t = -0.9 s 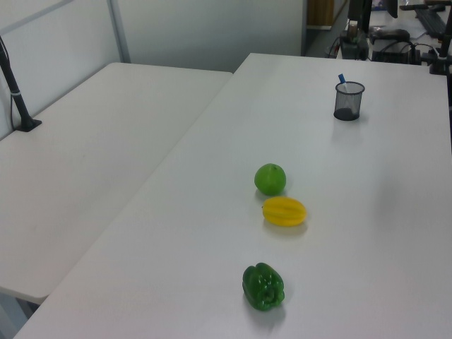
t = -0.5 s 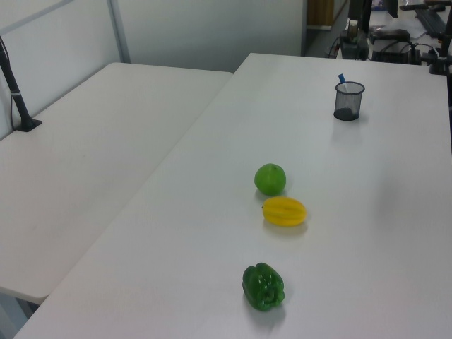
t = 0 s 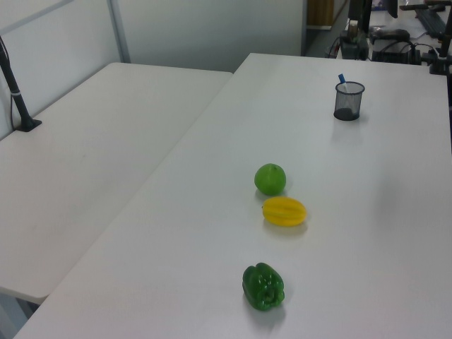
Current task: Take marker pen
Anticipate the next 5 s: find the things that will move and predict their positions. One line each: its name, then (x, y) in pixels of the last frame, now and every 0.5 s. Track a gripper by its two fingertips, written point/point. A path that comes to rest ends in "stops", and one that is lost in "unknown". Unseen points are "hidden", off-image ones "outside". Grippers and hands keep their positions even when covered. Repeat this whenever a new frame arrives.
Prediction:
blue and white marker pen: (347, 94) (347, 94) (347, 94) (347, 94) (347, 94) (347, 94) (347, 94) (347, 94) (350, 93) (350, 86) (350, 67)
gripper: (356, 28)/(351, 36) (353, 27)/(348, 35) (335, 36)/(326, 46) (347, 43)/(337, 54) (352, 50)/(342, 63) (348, 62)/(339, 74) (344, 72)/(336, 83) (338, 79)/(335, 84) (337, 81)/(336, 83) (337, 73)/(335, 75) (337, 52)/(335, 54)

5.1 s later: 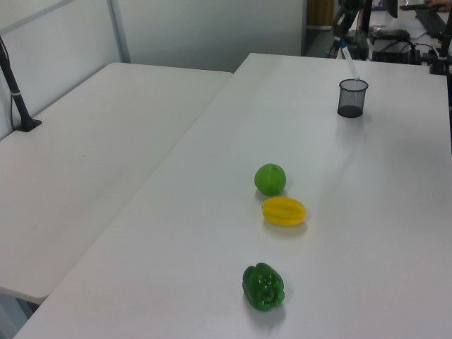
blue and white marker pen: (350, 62) (349, 55) (337, 81) (315, 126) (305, 156) (307, 159) (308, 163) (306, 168) (305, 172) (305, 168) (305, 174)
gripper: (338, 45)/(336, 47) (335, 36)/(334, 38) (319, 63)/(318, 65) (296, 109)/(295, 111) (285, 144)/(284, 147) (283, 156)/(282, 159) (282, 158)/(281, 162) (284, 152)/(280, 166) (284, 140)/(278, 157) (312, 85)/(304, 100) (363, 46)/(351, 60)

